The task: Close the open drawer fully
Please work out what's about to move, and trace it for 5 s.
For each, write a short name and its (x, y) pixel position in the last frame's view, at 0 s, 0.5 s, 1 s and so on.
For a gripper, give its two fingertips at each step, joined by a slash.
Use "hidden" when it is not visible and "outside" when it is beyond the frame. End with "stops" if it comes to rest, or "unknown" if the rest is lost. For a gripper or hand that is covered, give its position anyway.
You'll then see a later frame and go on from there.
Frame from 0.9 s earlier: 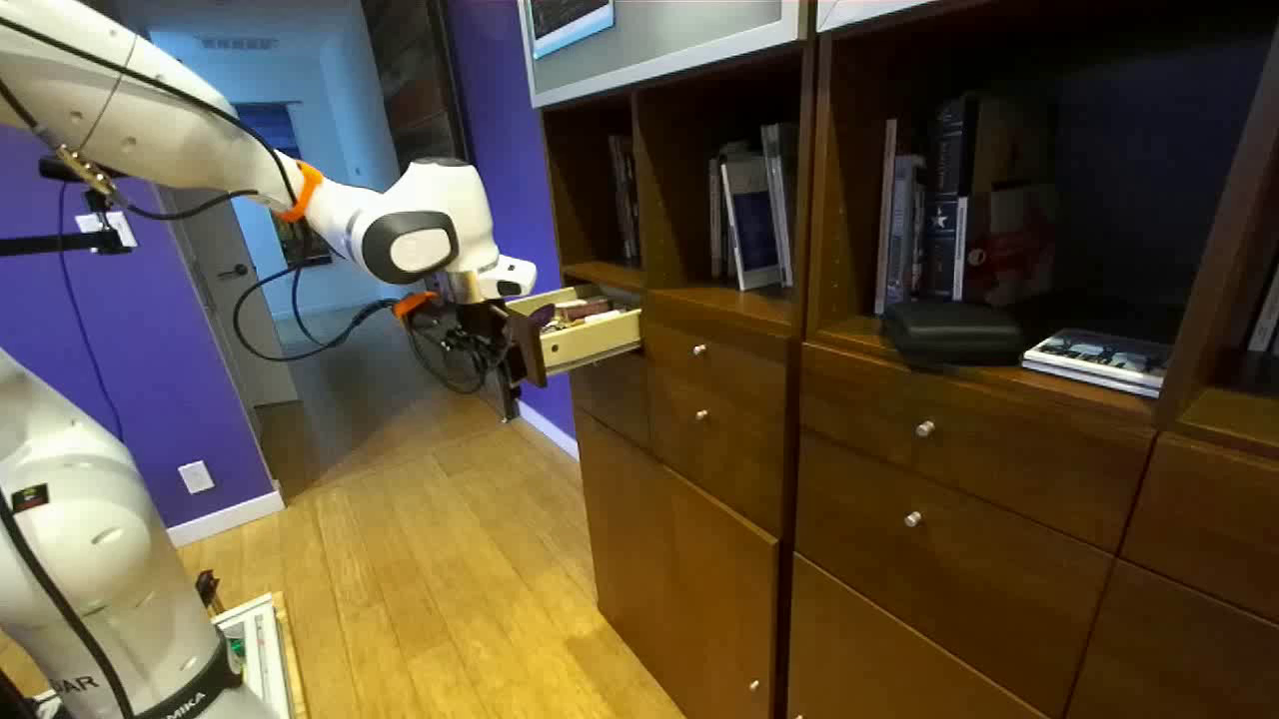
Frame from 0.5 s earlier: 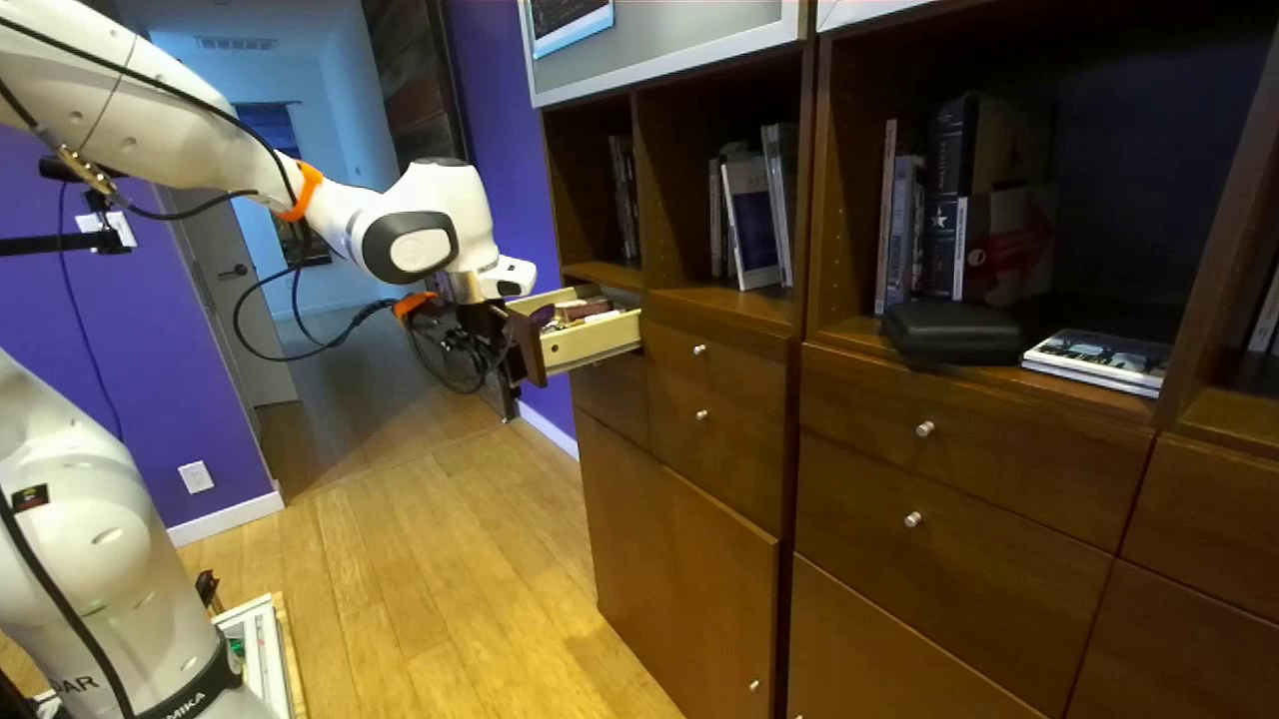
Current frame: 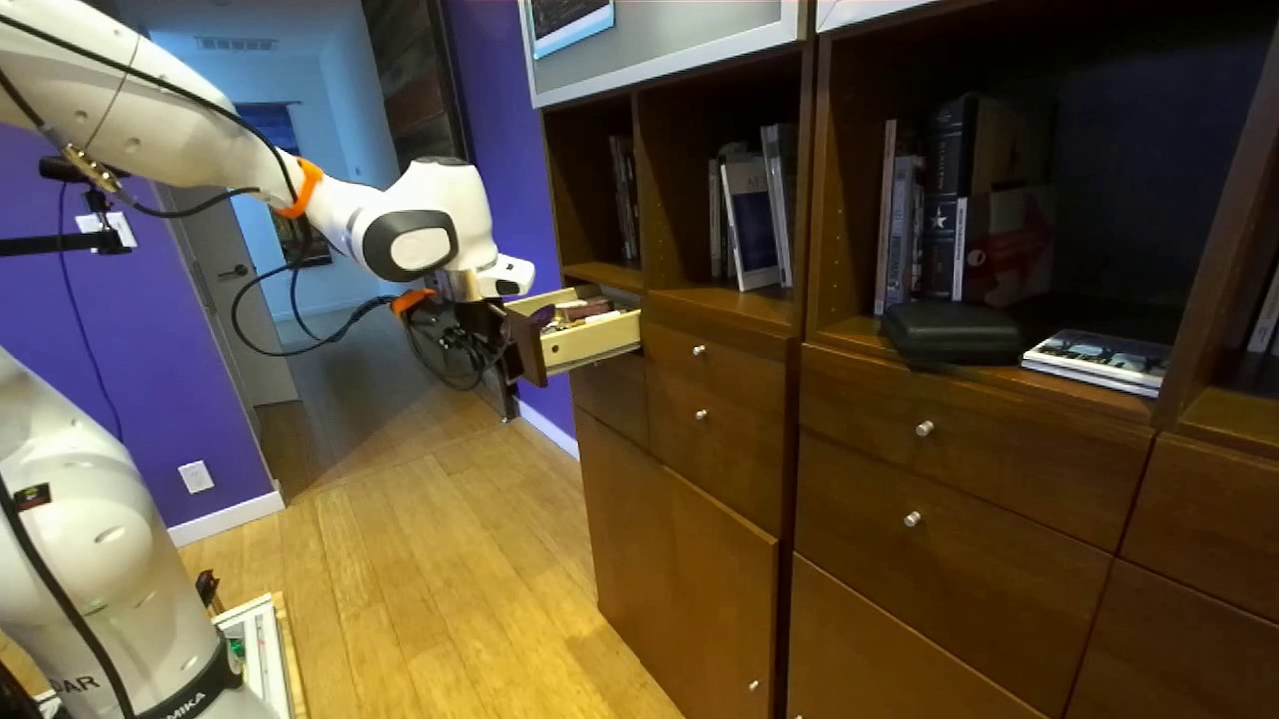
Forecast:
small wooden drawer: (566, 330) (566, 330) (567, 330) (573, 328) (585, 325) (596, 321) (602, 315) stops
gripper: (511, 393)/(482, 372) (483, 379)/(464, 355) (508, 356)/(502, 345) (522, 345)/(522, 344) (548, 339)/(548, 339) (573, 328)/(573, 328) (598, 326)/(598, 326) (607, 328)/(606, 328) (579, 348)/(579, 348) (519, 345)/(513, 339) (458, 324)/(444, 311)

